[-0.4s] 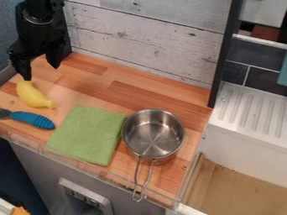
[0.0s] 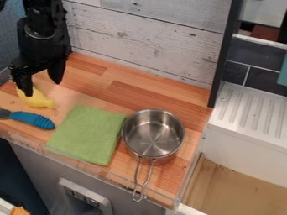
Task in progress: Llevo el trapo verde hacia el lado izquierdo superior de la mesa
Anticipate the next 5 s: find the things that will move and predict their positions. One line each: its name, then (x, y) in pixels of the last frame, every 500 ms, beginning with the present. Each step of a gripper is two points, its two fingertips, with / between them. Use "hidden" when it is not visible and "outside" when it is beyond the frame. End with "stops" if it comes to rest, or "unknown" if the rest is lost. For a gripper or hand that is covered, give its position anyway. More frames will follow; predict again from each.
green cloth: (87, 135) (87, 135) (87, 135) (88, 132) (95, 121) (104, 113) (106, 101) (106, 89) (85, 78) (74, 72) (75, 73)
black robot gripper: (29, 96)/(57, 83) (45, 115)/(75, 104) (61, 134)/(93, 124) (71, 138)/(101, 130) (78, 127)/(107, 118) (88, 119)/(116, 112) (91, 107)/(117, 100) (92, 94)/(116, 87) (72, 84)/(94, 75) (62, 80)/(83, 70) (60, 63)/(83, 53)

